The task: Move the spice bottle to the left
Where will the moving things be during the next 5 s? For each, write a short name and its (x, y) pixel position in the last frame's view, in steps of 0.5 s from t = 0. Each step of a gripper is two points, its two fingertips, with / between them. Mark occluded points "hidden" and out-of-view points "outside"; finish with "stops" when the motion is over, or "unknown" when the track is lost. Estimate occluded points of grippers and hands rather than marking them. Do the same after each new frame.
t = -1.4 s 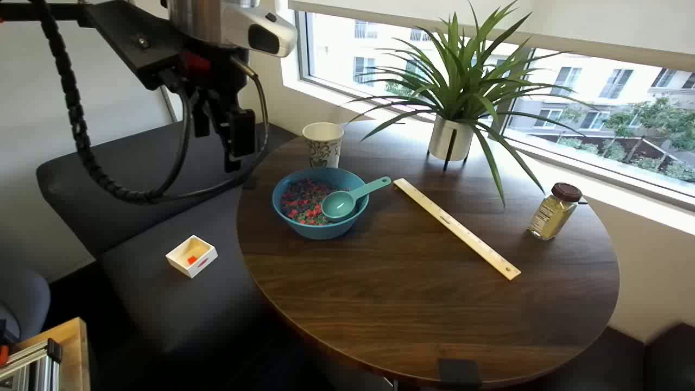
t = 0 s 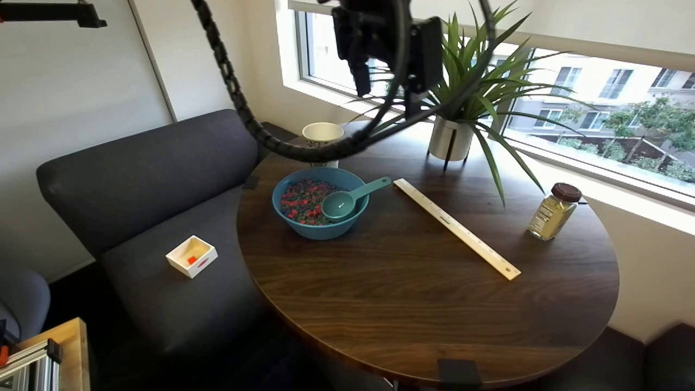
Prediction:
spice bottle with brown cap: (554, 212) (554, 212) (554, 212) (554, 212) (554, 212) (554, 212) (553, 211) (557, 201) (565, 181) (553, 139) (527, 127)
gripper: (413, 118)/(367, 97) (479, 136)/(431, 107) (534, 148)/(481, 121) (571, 192)/(522, 162) (590, 188)/(541, 161) (586, 200)/(538, 174) (578, 210)/(533, 185) (570, 208)/(547, 195) (578, 188)/(554, 176) (585, 129)/(555, 118) (553, 127)/(525, 112)

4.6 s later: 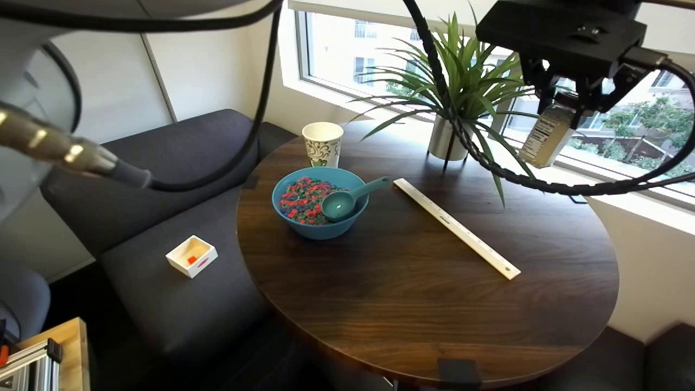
spice bottle with brown cap: (549, 130) (523, 126) (522, 130) (564, 133) (511, 132) (475, 156) (443, 184) (413, 211) (397, 225) (383, 233) (378, 235)
gripper: (578, 126)/(547, 114) (551, 123)/(523, 108) (550, 127)/(523, 112) (595, 131)/(560, 115) (554, 125)/(515, 107) (452, 134)/(421, 116) (469, 143)/(438, 127) (428, 208)/(407, 188) (407, 225)/(389, 206) (395, 233)/(379, 215) (389, 234)/(369, 213)

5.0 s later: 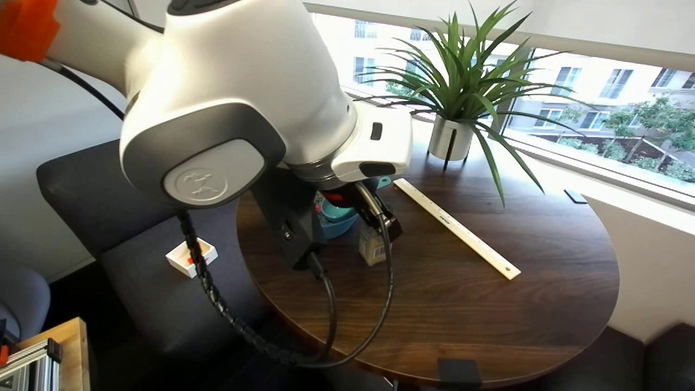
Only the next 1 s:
gripper: (389, 234)/(369, 213) (400, 232)/(362, 199) (356, 172)/(306, 146)

